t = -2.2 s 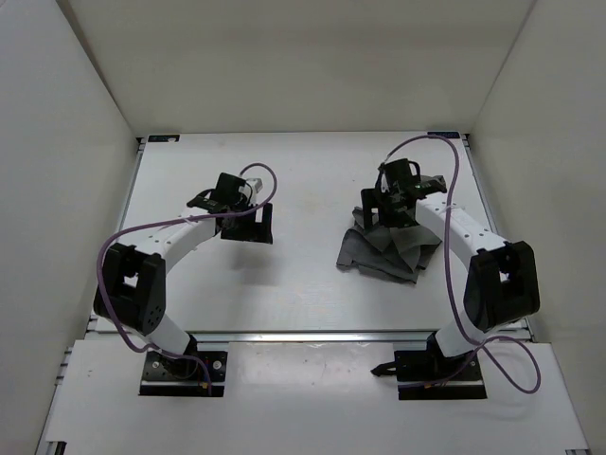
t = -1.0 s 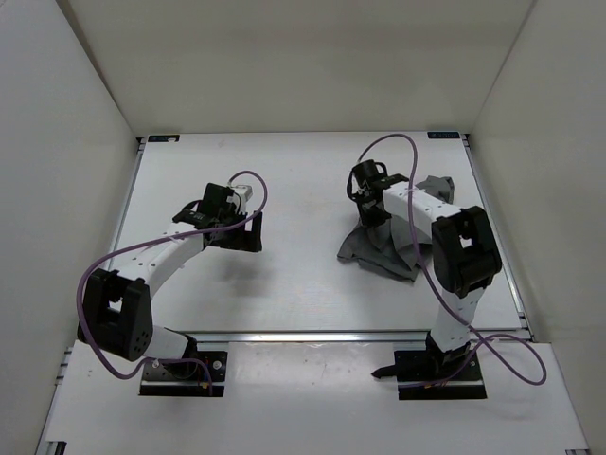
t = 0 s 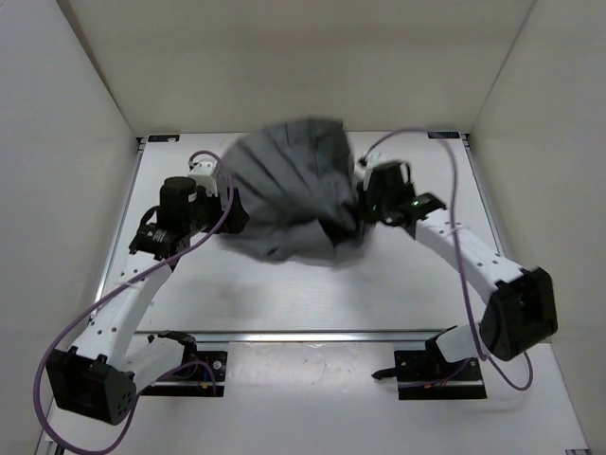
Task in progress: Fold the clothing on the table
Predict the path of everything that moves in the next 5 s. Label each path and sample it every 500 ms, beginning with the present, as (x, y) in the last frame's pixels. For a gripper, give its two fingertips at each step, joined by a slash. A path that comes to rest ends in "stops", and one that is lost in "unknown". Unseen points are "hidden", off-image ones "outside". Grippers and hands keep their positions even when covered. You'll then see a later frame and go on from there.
grey pleated skirt: (291, 192) (298, 236) (301, 237) (301, 237) (305, 236) (313, 231) (309, 223) (299, 219) (291, 214) (295, 184) (283, 192)
robot's left gripper: (219, 211)/(250, 213) (264, 236)/(290, 240) (309, 256)/(333, 260) (329, 254)/(353, 253) (348, 255)/(351, 255) (358, 196)/(358, 196) (337, 177)/(337, 177) (323, 169)/(323, 169) (313, 169)/(313, 169) (270, 127)/(270, 127) (252, 168)/(252, 168)
robot's right gripper: (359, 215)/(359, 215) (350, 242)/(350, 242) (384, 264)/(407, 264) (392, 263)/(415, 265) (392, 263)/(416, 265) (374, 253)/(398, 253) (346, 240)/(369, 240) (358, 236)/(379, 238) (356, 242)/(362, 242) (381, 156)/(381, 156) (401, 167)/(401, 167)

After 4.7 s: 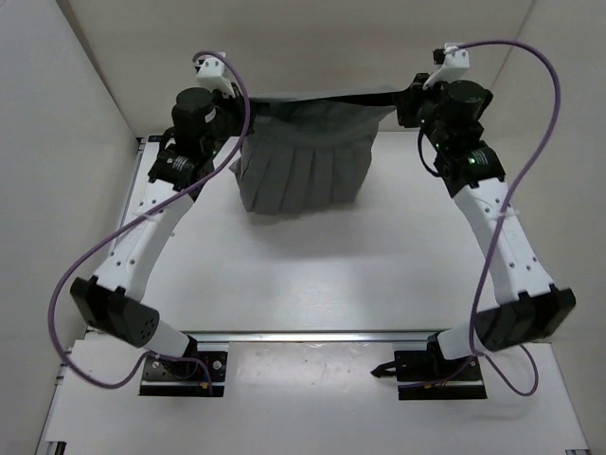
grey pleated skirt: (306, 152) (269, 216) (254, 226) (304, 123) (206, 202) (207, 220) (237, 205) (256, 196) (275, 187) (285, 219) (305, 271)
robot's left gripper: (258, 101)/(258, 101) (239, 182)/(240, 182) (274, 156)/(274, 156) (284, 83)/(284, 83) (190, 145)/(191, 145) (260, 140)/(260, 140) (282, 162)/(311, 164) (242, 181)/(251, 181) (256, 204)/(257, 204) (267, 229)/(267, 229) (327, 270)/(330, 270)
robot's right gripper: (398, 97)/(398, 97) (406, 184)/(406, 184) (384, 152)/(384, 152) (372, 167)/(394, 166) (381, 203)/(404, 202) (392, 207)/(415, 208) (382, 215)/(405, 216) (319, 206)/(325, 205) (355, 189)/(358, 189) (368, 199)/(372, 199) (365, 218)/(368, 218)

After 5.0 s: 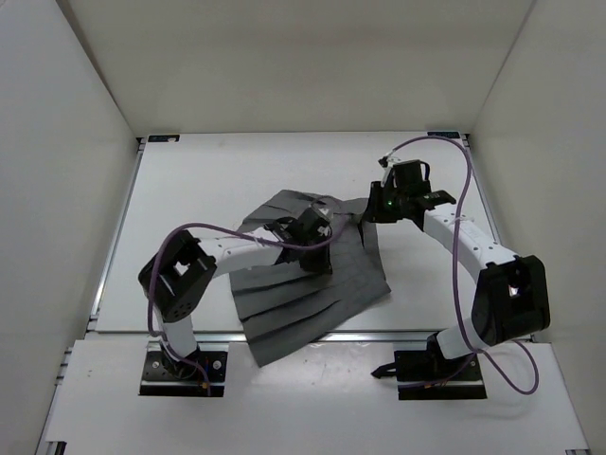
grey pleated skirt: (305, 271) (303, 273) (302, 274) (300, 270) (313, 269) (325, 267) (325, 267) (325, 267) (327, 262) (336, 182) (333, 179)
robot's left gripper: (327, 270)/(330, 270) (297, 184)/(298, 184) (314, 217)/(315, 217) (282, 214)/(283, 214) (267, 236)/(280, 235) (260, 176)/(283, 173) (270, 191)/(288, 188) (276, 195)/(292, 192) (285, 197)/(285, 197) (284, 132)/(285, 132) (273, 176)/(274, 177)
robot's right gripper: (365, 218)/(368, 218) (348, 241)/(348, 241) (342, 283)/(342, 283) (347, 268)/(347, 268) (355, 227)/(356, 227) (367, 183)/(384, 186) (359, 201)/(379, 204) (365, 207)/(380, 210) (370, 210)/(370, 210) (393, 120)/(393, 120) (390, 189)/(390, 189)

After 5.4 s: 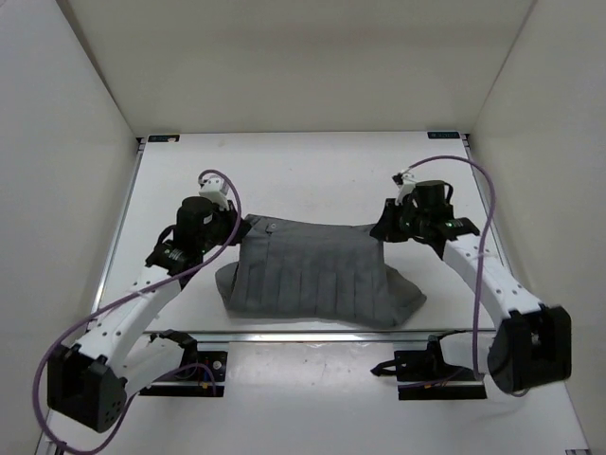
grey pleated skirt: (317, 273) (327, 203) (325, 195) (315, 241) (311, 246) (311, 235) (311, 234) (310, 234) (309, 231) (323, 221) (318, 220)
robot's left gripper: (248, 223)/(250, 223) (259, 207)/(260, 207) (258, 147)/(259, 147) (244, 243)/(246, 243) (247, 230)/(248, 230) (227, 223)/(255, 217) (247, 228)/(253, 228) (248, 241)/(249, 241) (252, 240)/(253, 240) (269, 240)/(269, 239) (301, 242)/(302, 242)
robot's right gripper: (373, 234)/(373, 234) (376, 193)/(376, 193) (394, 151)/(394, 151) (370, 248)/(370, 248) (361, 225)/(361, 225) (362, 211)/(384, 213) (375, 232)/(402, 233) (369, 242)/(394, 247) (358, 238)/(370, 240) (377, 226)/(377, 226) (333, 193)/(333, 193)

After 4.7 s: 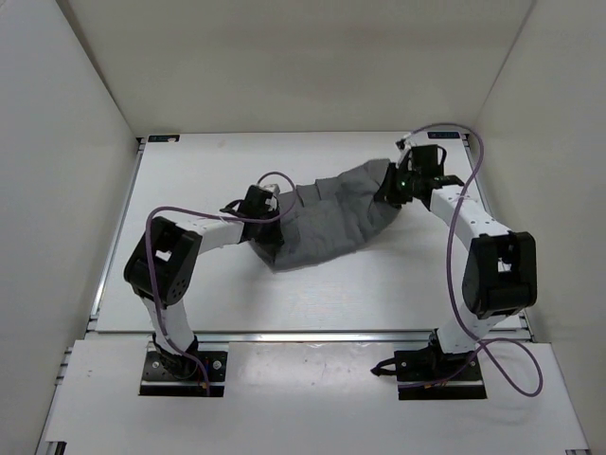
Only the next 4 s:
grey pleated skirt: (328, 217) (312, 222) (310, 225) (309, 226) (308, 226) (302, 229) stops
robot's left gripper: (282, 242)/(282, 242) (301, 242)/(301, 242) (297, 239)/(298, 239) (286, 240)/(294, 237) (267, 210)/(272, 207) (271, 221)/(272, 221) (274, 230)/(280, 227) (270, 247)/(289, 244) (244, 213)/(273, 210)
robot's right gripper: (375, 199)/(375, 199) (322, 212)/(322, 212) (308, 234)/(308, 234) (295, 242)/(313, 236) (329, 200)/(331, 200) (287, 244)/(287, 244) (311, 220)/(318, 218) (344, 218)/(367, 216) (344, 224)/(369, 221)

